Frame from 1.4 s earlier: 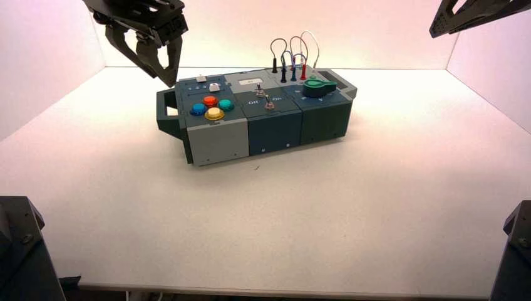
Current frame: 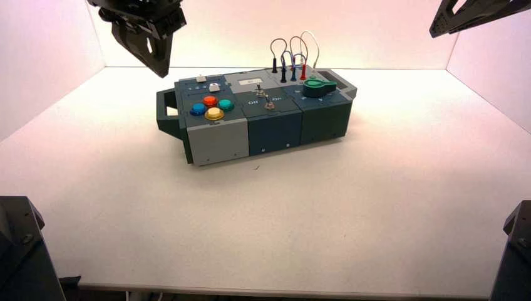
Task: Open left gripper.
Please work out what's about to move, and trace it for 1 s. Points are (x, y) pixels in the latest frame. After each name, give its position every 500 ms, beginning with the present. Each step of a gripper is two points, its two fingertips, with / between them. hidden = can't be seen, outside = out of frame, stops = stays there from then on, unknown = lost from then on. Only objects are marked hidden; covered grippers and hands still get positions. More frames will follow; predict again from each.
left gripper: (162, 77)/(164, 77) (158, 79)/(161, 79) (152, 66)/(169, 73)

